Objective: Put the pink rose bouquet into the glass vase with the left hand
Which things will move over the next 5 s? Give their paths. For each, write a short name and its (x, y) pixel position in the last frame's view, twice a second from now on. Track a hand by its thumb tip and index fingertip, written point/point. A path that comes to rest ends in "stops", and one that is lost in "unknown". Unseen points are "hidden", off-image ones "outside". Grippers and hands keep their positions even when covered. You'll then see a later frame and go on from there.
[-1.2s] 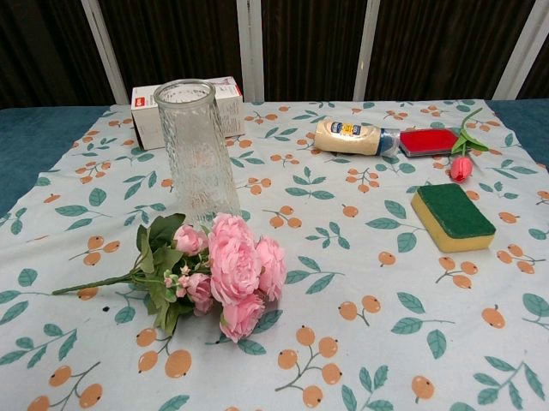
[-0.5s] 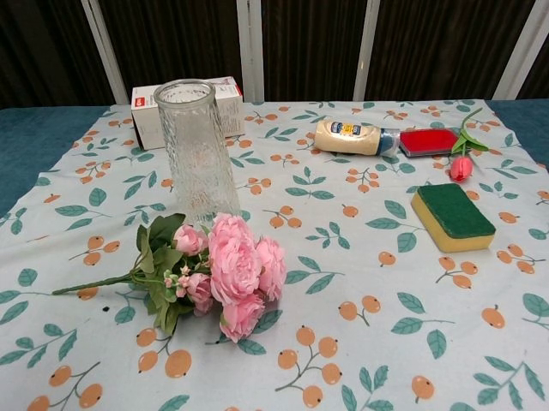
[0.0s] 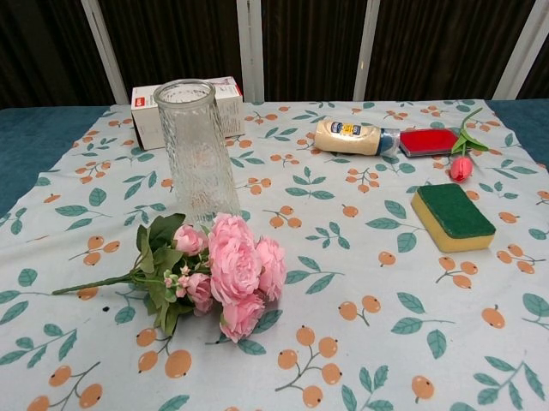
pink rose bouquet: (202, 273) (202, 273) (202, 273) (202, 273) (203, 275) (209, 284) (207, 280) (209, 256) (225, 148) (190, 2) hidden
left five-fingered robot hand: outside (39, 248)/(86, 134) (96, 291)/(138, 178) (145, 314)/(181, 206) (183, 322)/(214, 214) (214, 329)/(235, 232) (215, 307)/(233, 230) (211, 271)/(227, 203) (216, 209)/(221, 127) outside outside

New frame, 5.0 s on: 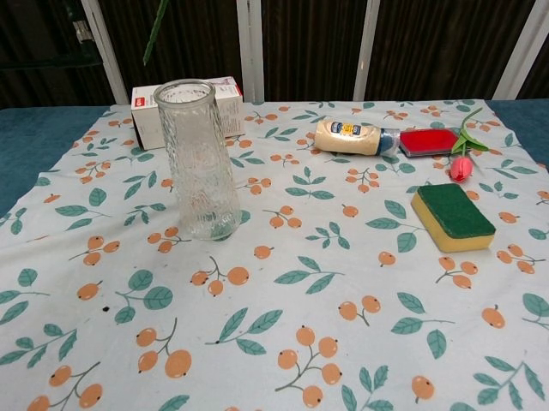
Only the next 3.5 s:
pink rose bouquet: hidden hidden hidden hidden (217, 14) (180, 47) (134, 58) (133, 59)

